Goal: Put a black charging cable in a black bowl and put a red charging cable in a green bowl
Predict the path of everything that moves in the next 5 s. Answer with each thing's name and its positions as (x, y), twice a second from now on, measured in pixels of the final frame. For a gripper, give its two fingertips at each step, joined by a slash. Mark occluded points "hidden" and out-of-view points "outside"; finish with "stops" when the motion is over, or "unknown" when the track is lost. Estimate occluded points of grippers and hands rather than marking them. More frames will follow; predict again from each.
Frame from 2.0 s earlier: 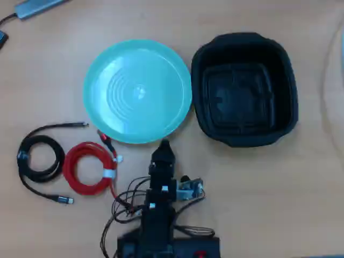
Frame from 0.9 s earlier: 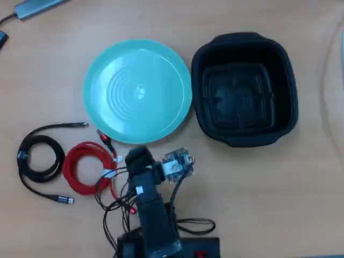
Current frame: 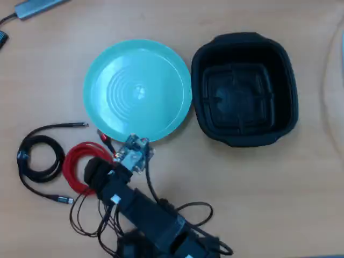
black coiled charging cable: (43, 160) (43, 160) (43, 160) (43, 160) (43, 160) (43, 160) (43, 161) (43, 164) (43, 166) (49, 159) (68, 143)
gripper: (91, 168)/(106, 175) (48, 167)/(65, 173) (31, 179)/(48, 185) (29, 177)/(42, 187) (43, 170)/(50, 183) (42, 168)/(49, 182) (44, 167)/(49, 181) (49, 179)/(49, 179) (45, 177)/(45, 177) (38, 166)/(38, 166) (66, 130)/(66, 130)

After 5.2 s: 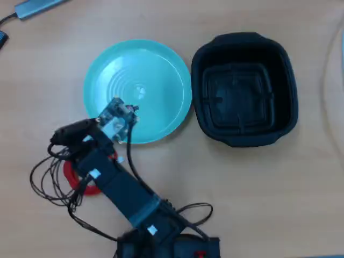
black coiled charging cable: (79, 135) (114, 113) (159, 105) (205, 96) (233, 92) (234, 95) (236, 96) (236, 92) (236, 87) stops
gripper: (71, 128)/(71, 128) (103, 109)/(103, 109) (158, 95)/(158, 95) (213, 87)/(213, 87) (240, 75)/(240, 75) (237, 92)/(237, 92) (232, 91)/(232, 91) (235, 74)/(229, 94) (228, 86)/(222, 106) (188, 77)/(187, 101) (129, 127)/(139, 147)

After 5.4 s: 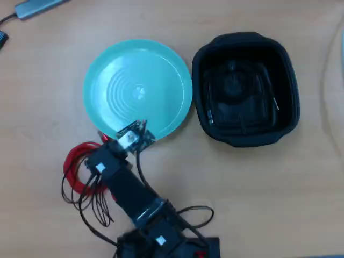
red coiled charging cable: (94, 169) (94, 169) (94, 169) (94, 169) (94, 169) (93, 169) (92, 169) (85, 162) (66, 158) (56, 141) (84, 118)
gripper: (104, 163)/(122, 175) (93, 181)/(114, 188) (92, 182)/(110, 187) (88, 180)/(106, 185) (105, 184)/(120, 189) (100, 175)/(116, 182) (103, 174)/(119, 181) (105, 170)/(111, 173) (69, 173)/(78, 175) (73, 132)/(81, 136) (114, 99)/(119, 106)

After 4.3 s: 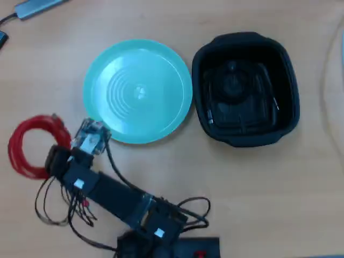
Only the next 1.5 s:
red coiled charging cable: (44, 150) (73, 127) (102, 104) (131, 82)
gripper: (56, 151)/(65, 154) (96, 108)/(102, 114) (138, 94)/(141, 102) (132, 90)/(135, 97)

